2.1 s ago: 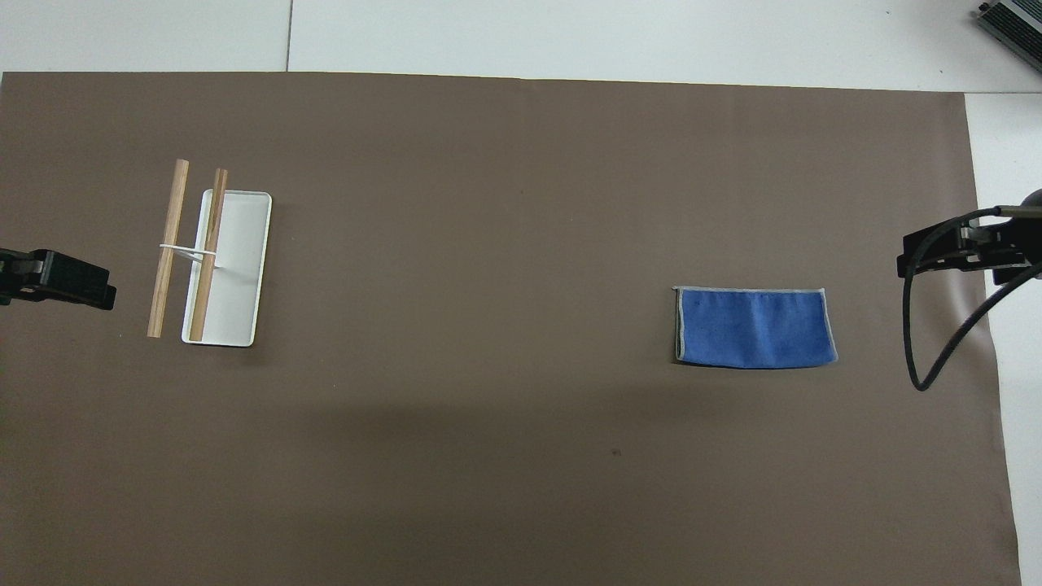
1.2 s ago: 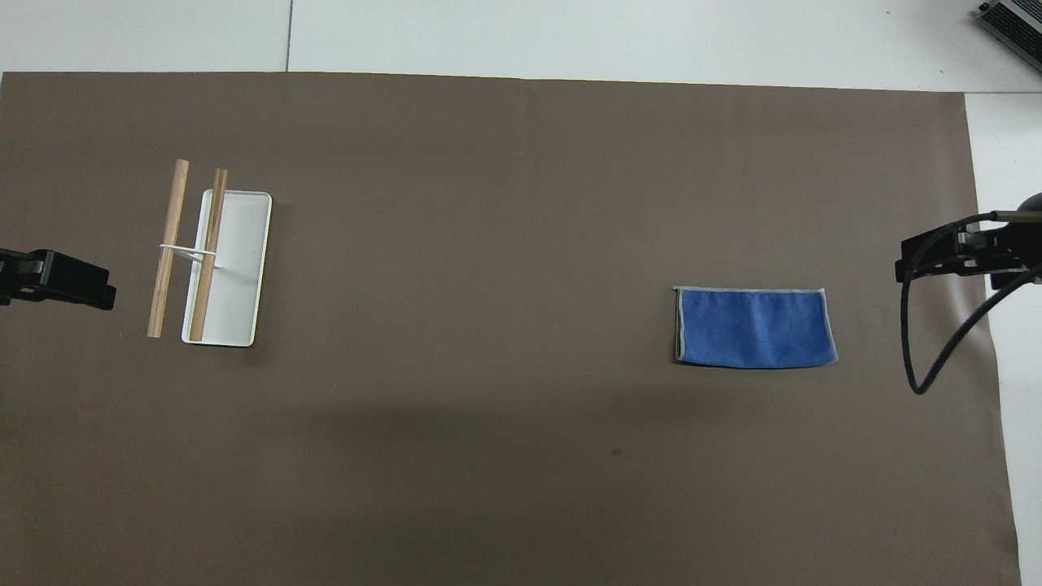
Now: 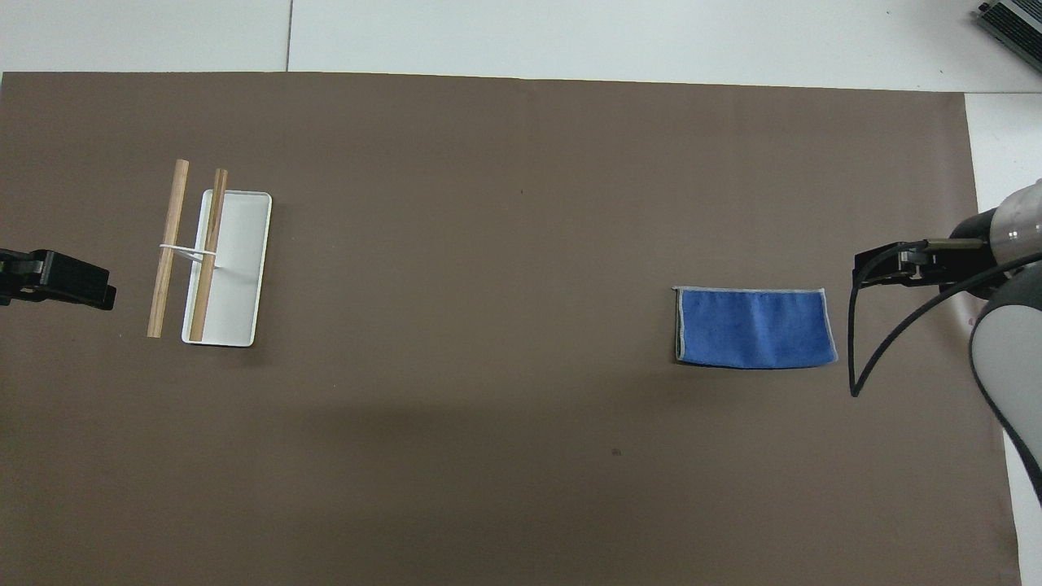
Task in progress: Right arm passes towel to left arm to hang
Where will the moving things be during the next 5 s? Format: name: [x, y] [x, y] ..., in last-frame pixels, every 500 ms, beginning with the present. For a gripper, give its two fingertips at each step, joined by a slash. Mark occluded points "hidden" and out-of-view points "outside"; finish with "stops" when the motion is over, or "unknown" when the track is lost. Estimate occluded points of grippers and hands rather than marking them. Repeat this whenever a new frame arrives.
blue towel: [755, 327] [755, 327] [755, 327] [755, 327] [755, 327] [755, 327] [755, 326] [753, 324] [735, 315] [686, 279] [643, 224]
robot's right gripper: [940, 284]/[859, 279] [818, 281]/[753, 282] [781, 300]/[724, 301] [773, 310]/[718, 310] [778, 314]/[723, 314] [774, 314]/[719, 315] [766, 315]/[715, 317] [745, 315]/[731, 316] [729, 304]/[726, 304] [697, 265]/[695, 265] [664, 209]/[662, 208]

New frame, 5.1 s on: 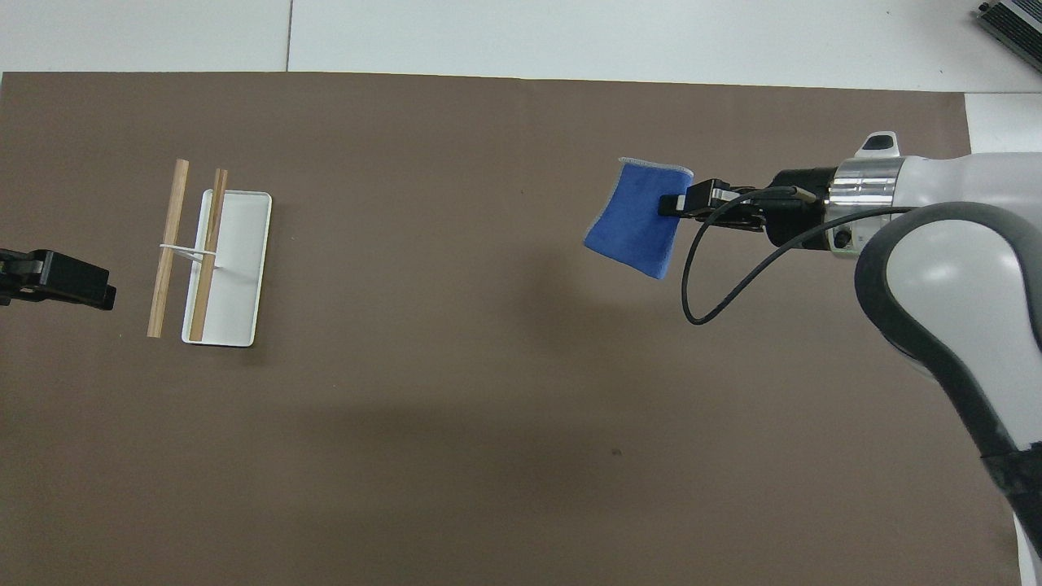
blue towel: [638, 218] [581, 195] [543, 195] [489, 177] [490, 179] [490, 179] [493, 180] [499, 183] [480, 194] [424, 206] [371, 203]
robot's left gripper: [103, 298]/[6, 294] [173, 279]/[83, 284] [264, 217]/[206, 264] [338, 170]/[304, 248] [426, 153]/[401, 241] [449, 137]/[431, 225] [485, 147]/[471, 214] [473, 173]/[472, 175] [466, 170]/[465, 171] [415, 154]/[414, 156] [348, 156]/[348, 158]
robot's right gripper: [660, 204]/[658, 204] [594, 183]/[593, 181] [535, 165]/[535, 163] [522, 163]/[522, 161] [523, 166]/[523, 163] [523, 166]/[523, 163] [523, 166]/[523, 164] [523, 168]/[523, 166] [533, 175]/[531, 142] [581, 198]/[556, 161] [674, 202]/[629, 184]

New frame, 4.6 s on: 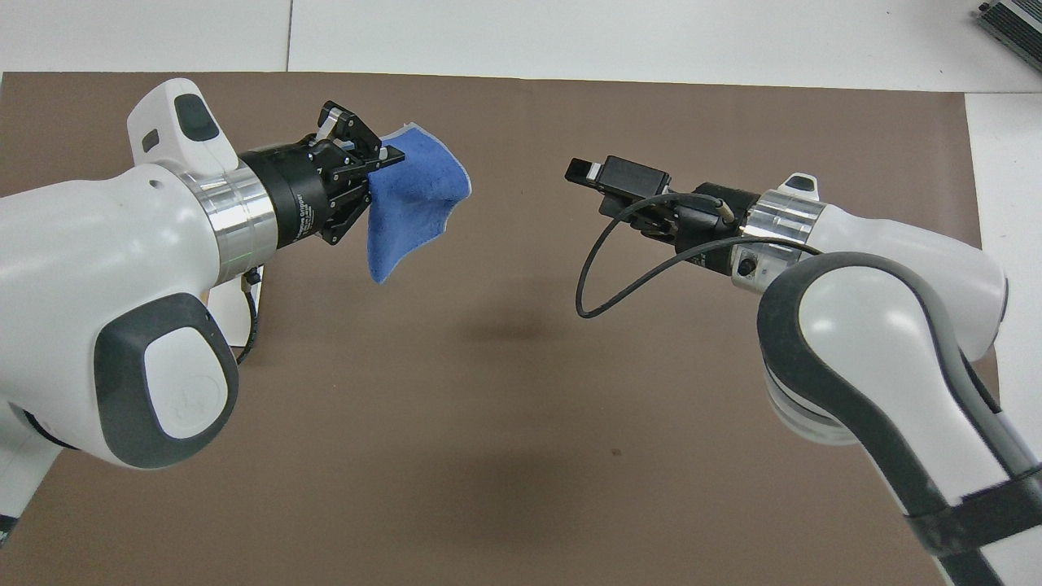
blue towel: [414, 199] [356, 205] [276, 205] [213, 213] [187, 226] [173, 233] [173, 234] [178, 235] [188, 237] [199, 237] [208, 236]
robot's left gripper: [397, 154]/[396, 156] [325, 155]/[325, 157] [242, 158]/[242, 160] [165, 176]/[166, 178] [100, 185]/[101, 186] [94, 204]/[95, 205] [83, 220]/[84, 221] [95, 225]/[96, 227] [84, 210]/[114, 253] [69, 197]/[111, 261] [77, 187]/[108, 257]
robot's right gripper: [598, 202]/[569, 169] [689, 206]/[638, 194] [754, 229]/[689, 230] [850, 244]/[776, 244] [914, 254]/[829, 257] [1015, 264]/[923, 259] [988, 286]/[899, 282] [983, 297]/[894, 294] stops

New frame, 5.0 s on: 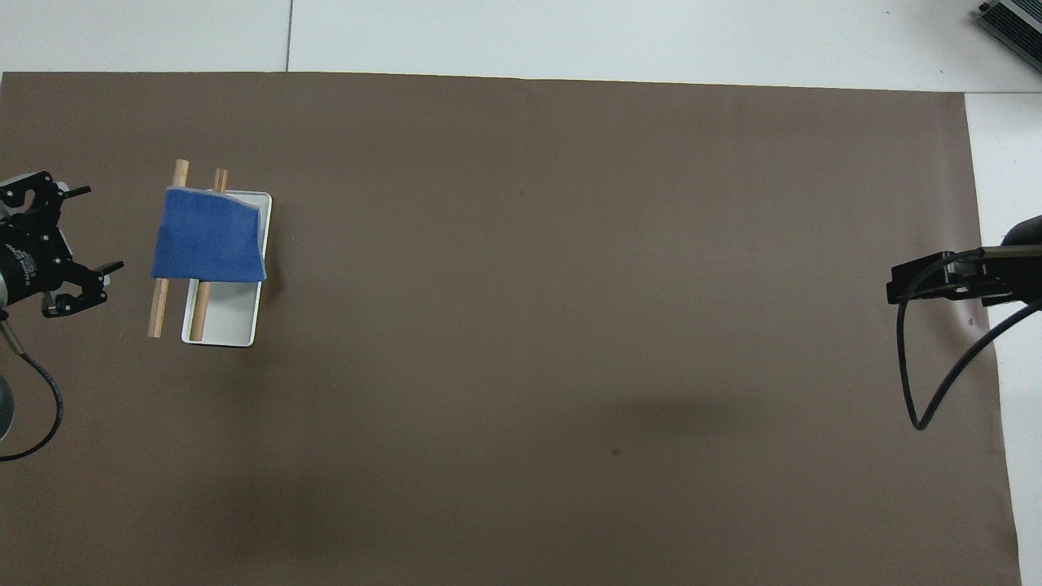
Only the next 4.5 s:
robot's left gripper: [77, 187]/[108, 257] [147, 182]/[139, 253] [229, 198]/[175, 237] [165, 219]/[86, 225] [106, 211]/[12, 209] [100, 265]/[7, 254] [108, 289]/[18, 278] [104, 288]/[12, 277] [97, 287]/[1, 281] [96, 288]/outside

